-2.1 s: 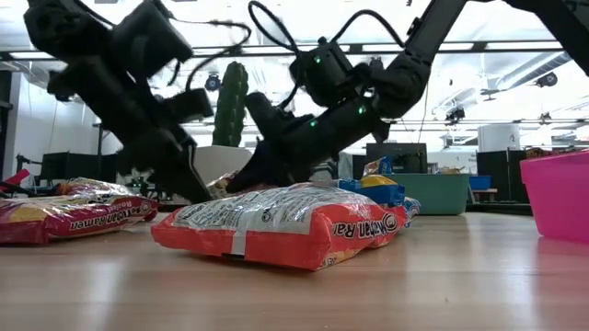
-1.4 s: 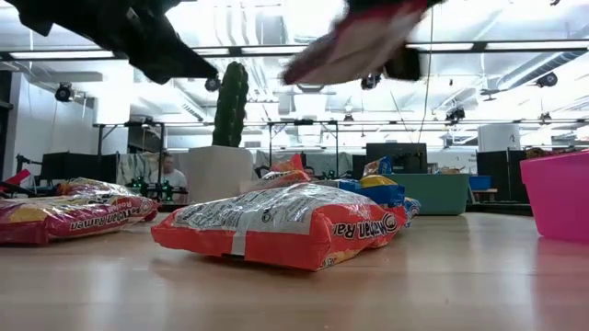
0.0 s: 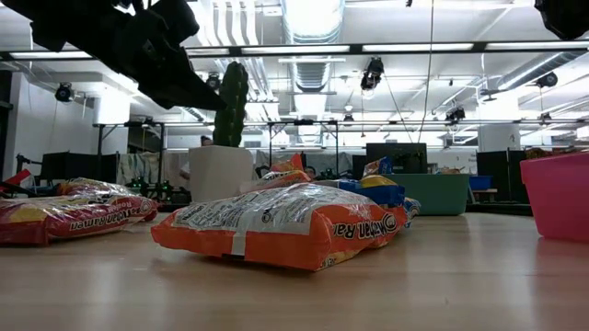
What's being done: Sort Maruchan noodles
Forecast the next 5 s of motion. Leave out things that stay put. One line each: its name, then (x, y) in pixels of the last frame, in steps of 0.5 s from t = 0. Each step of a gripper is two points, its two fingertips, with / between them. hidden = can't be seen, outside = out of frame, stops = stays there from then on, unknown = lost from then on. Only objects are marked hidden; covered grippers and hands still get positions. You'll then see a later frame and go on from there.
robot's left gripper: (225, 107)/(225, 107) (226, 108)/(226, 108) (226, 107)/(226, 107) (227, 105)/(227, 105) (232, 95)/(232, 95) (235, 90)/(235, 90) (247, 99)/(247, 99) (266, 82)/(266, 82) (293, 119)/(291, 108) (307, 156)/(306, 152) (306, 158)/(305, 153)
robot's right gripper: outside outside outside outside outside outside (426, 53)/(423, 64) (352, 31)/(352, 34) (384, 19)/(381, 26) outside/(390, 2) outside

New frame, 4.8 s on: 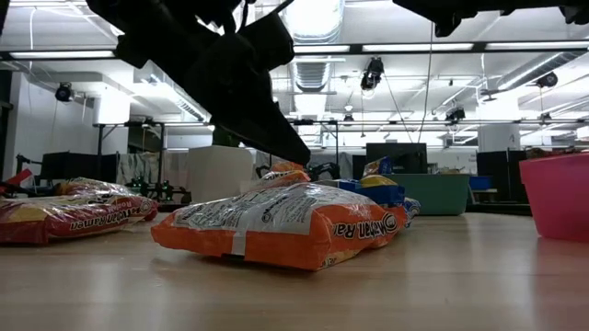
blue ramen packet: (363, 199) (363, 199) (366, 199) (369, 198) (367, 188) (364, 177) (362, 176) (361, 176) (365, 147) (383, 108) (406, 100)
robot's left gripper: (305, 158)/(305, 154) (310, 162)/(310, 157) (326, 181)/(326, 180) (323, 204)/(323, 205) (337, 165)/(337, 165) (344, 149)/(344, 149) (346, 145)/(346, 145) (348, 141)/(348, 141) (317, 102)/(315, 97) (272, 12)/(266, 8) (251, 21)/(247, 19)
robot's right gripper: outside outside outside/(390, 3) (389, 10)/(386, 22) (399, 32)/(391, 45) (408, 74)/(397, 87) (423, 165)/(406, 164) (382, 184)/(374, 174) (384, 151)/(384, 151) (400, 87)/(400, 87) (417, 87)/(417, 87)

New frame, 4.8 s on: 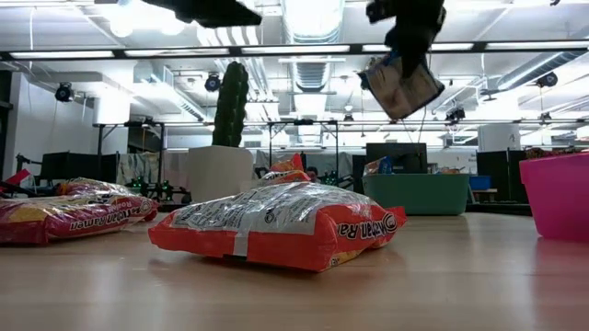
blue ramen packet: (401, 85) (414, 122) (419, 155) (417, 169) (412, 166) (412, 168) (410, 174) stops
dark red ramen packet: (98, 197) (98, 197) (98, 197) (98, 197) (98, 197) (98, 197) (98, 197) (98, 197) (98, 197) (98, 197) (197, 200)
robot's left gripper: (258, 21)/(252, 18) (236, 13)/(232, 10) (230, 13)/(226, 10) (233, 18)/(228, 14) (234, 18)/(229, 15) (234, 18)/(229, 15) (234, 17)/(230, 14) (234, 17)/(230, 14) (188, 97)/(190, 90) (105, 166)/(112, 169) (193, 186)/(200, 186)
robot's right gripper: (406, 77)/(406, 77) (423, 111)/(423, 111) (416, 149)/(416, 149) (411, 170)/(417, 166) (378, 153)/(388, 152) (389, 137)/(389, 137) (391, 173)/(391, 173) (388, 150)/(388, 150) (383, 108)/(383, 109) (380, 99)/(381, 99) (380, 98)/(380, 99)

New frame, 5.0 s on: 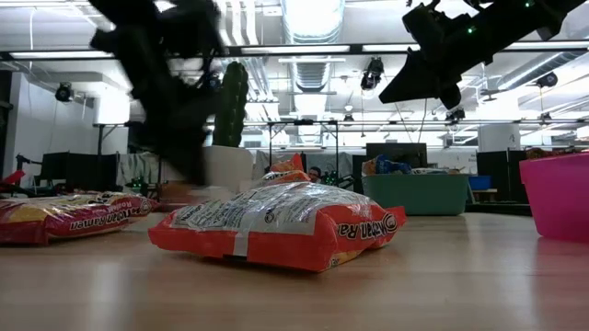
dark red ramen packet: (197, 200) (344, 204) (403, 206) (404, 206) (402, 206) (399, 206) (397, 206) (396, 204) (392, 190) (445, 143) (582, 72)
robot's left gripper: (193, 186)/(200, 186) (263, 113)/(259, 111) (315, 139)/(314, 139) (339, 178)/(341, 180) (359, 193)/(363, 196) (355, 201)/(359, 203) (351, 206)/(356, 208) (351, 206)/(355, 209) (351, 199)/(355, 201) (324, 135)/(325, 135) (307, 61)/(307, 57)
robot's right gripper: (380, 98)/(380, 99) (401, 129)/(401, 129) (455, 147)/(468, 157) (433, 176)/(451, 190) (432, 186)/(450, 201) (426, 183)/(446, 199) (408, 181)/(427, 204) (381, 195)/(396, 223) (379, 190)/(384, 200) (388, 112)/(389, 118) outside

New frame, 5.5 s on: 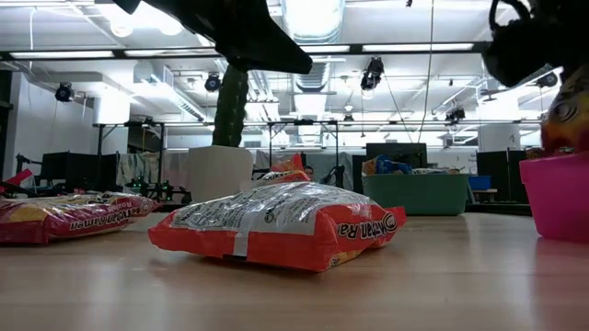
dark red ramen packet: (582, 120) (580, 149) (581, 150) (582, 150) (582, 158) (580, 177) stops
robot's left gripper: (307, 68)/(307, 64) (306, 69)/(306, 66) (302, 77)/(301, 74) (292, 63)/(293, 64) (287, 72)/(287, 72) (287, 71)/(288, 72) (288, 70)/(288, 70) (285, 75)/(286, 75) (288, 73)/(287, 71) (231, 107)/(222, 100) (260, 133)/(252, 122)
robot's right gripper: outside outside outside outside outside outside outside outside outside (467, 92)/(467, 92) (349, 46)/(349, 46)

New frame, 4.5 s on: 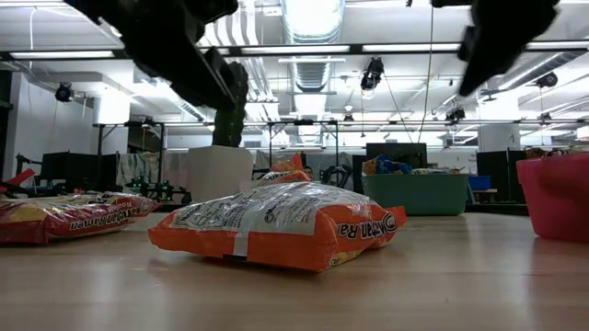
orange ramen packet: (280, 227) (283, 225) (285, 223) (280, 218) (270, 217) (270, 217) (270, 217) (267, 216) (276, 215) (283, 213) (282, 209)
robot's left gripper: (231, 107)/(222, 100) (260, 133)/(252, 122) (288, 204)/(279, 194) (280, 208)/(277, 205) (242, 157)/(237, 151) (227, 175)/(221, 169) (224, 178)/(218, 173) (226, 186)/(222, 183) (236, 213)/(233, 212) (246, 222)/(243, 222) (245, 220)/(242, 220)
robot's right gripper: (467, 92)/(467, 92) (349, 46)/(349, 46) (318, 14)/(318, 14) (319, 33)/(319, 33) (341, 110)/(347, 119) (354, 137)/(375, 161) (316, 189)/(341, 214) (288, 189)/(311, 220) (281, 196)/(304, 226) (281, 199)/(297, 221) (285, 194)/(289, 202)

